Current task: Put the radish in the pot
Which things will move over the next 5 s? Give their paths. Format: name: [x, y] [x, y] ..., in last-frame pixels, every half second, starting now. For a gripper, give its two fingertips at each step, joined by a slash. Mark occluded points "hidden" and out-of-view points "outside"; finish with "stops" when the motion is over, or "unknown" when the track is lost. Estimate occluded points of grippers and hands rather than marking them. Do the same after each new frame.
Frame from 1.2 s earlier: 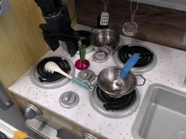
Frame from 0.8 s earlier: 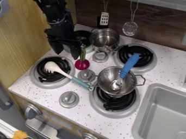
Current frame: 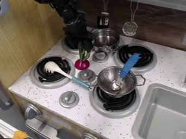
red toy radish with green leaves: [82, 59] [82, 59] [82, 59] [82, 56] [85, 41] [95, 33] [102, 34] [106, 32] [108, 37] [108, 40] [108, 40]
black robot gripper: [74, 49]/[88, 53] [76, 53]/[89, 56] [78, 57]/[85, 59] [78, 54]/[84, 57] [82, 40]/[88, 43] [93, 33]/[99, 34] [101, 33]/[107, 35] [104, 33]/[110, 34] [103, 35]/[112, 37] [95, 33]/[109, 38] [87, 33]/[101, 40]

